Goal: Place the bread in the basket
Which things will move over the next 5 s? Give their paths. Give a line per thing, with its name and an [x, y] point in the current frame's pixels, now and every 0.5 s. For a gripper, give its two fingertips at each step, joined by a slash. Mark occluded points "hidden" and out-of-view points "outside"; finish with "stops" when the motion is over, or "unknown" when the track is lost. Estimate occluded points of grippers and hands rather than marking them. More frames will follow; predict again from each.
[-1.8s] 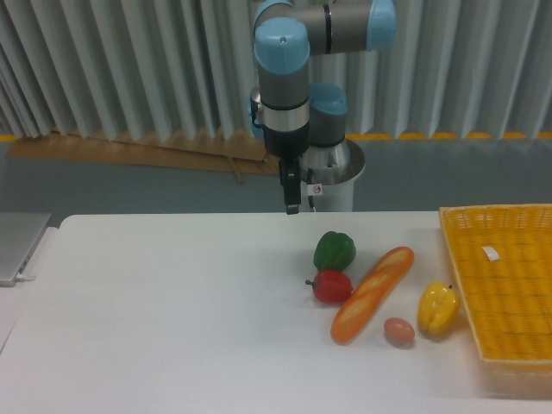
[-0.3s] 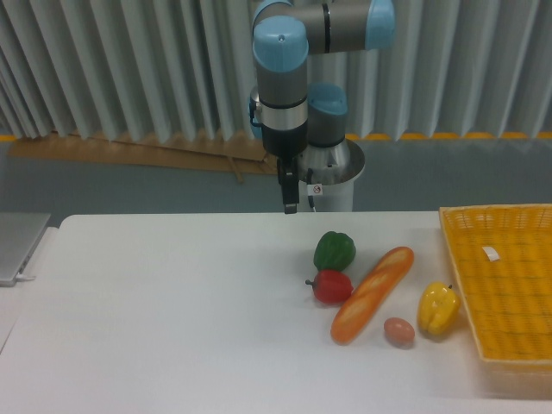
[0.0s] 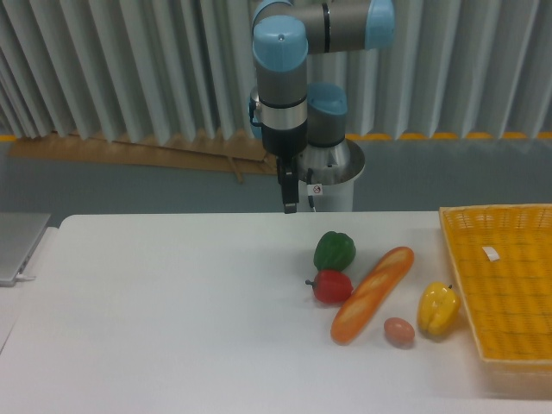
gripper: [291, 212]/[286, 181] [293, 216]/[288, 185] [326, 239]/[319, 208] [336, 243]/[317, 213] [340, 265]/[320, 233] [370, 289]/[346, 257] [381, 303]/[358, 270] [365, 316]/[347, 281] [369, 325]/[351, 290] stops

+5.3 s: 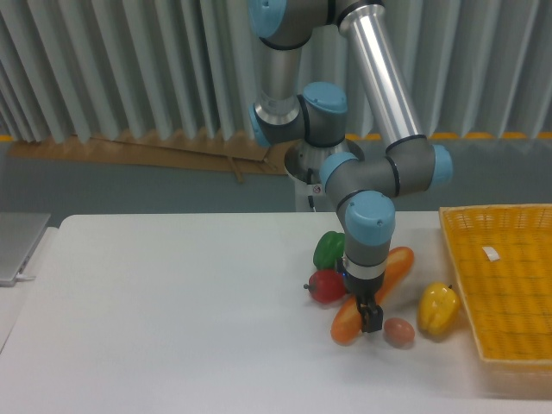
baguette bread: [372, 294] [368, 293] [366, 293] [366, 296] [368, 299] [371, 300] [377, 292] [380, 273] [395, 248] [426, 234] [468, 236]
gripper: [368, 327]/[352, 291] [363, 323]/[355, 302] [362, 322]/[355, 306] [361, 323]/[355, 308] [364, 323]/[358, 308] [366, 322]/[361, 308] [375, 306]/[369, 292] [377, 282]/[370, 269] [388, 253]/[381, 240] [425, 239]/[419, 228] [470, 241]/[463, 230]

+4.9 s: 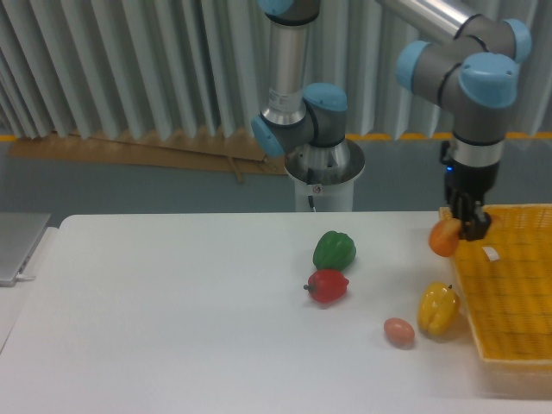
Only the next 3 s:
baguette bread: [463, 233] [511, 258] [522, 266] [522, 279] [519, 290] stops
gripper: [463, 239]/[457, 228] [513, 264]/[506, 252] [528, 274]/[520, 260] [526, 284]/[508, 250] [508, 281]/[492, 248] [429, 286]/[418, 252] [379, 293]/[372, 257]

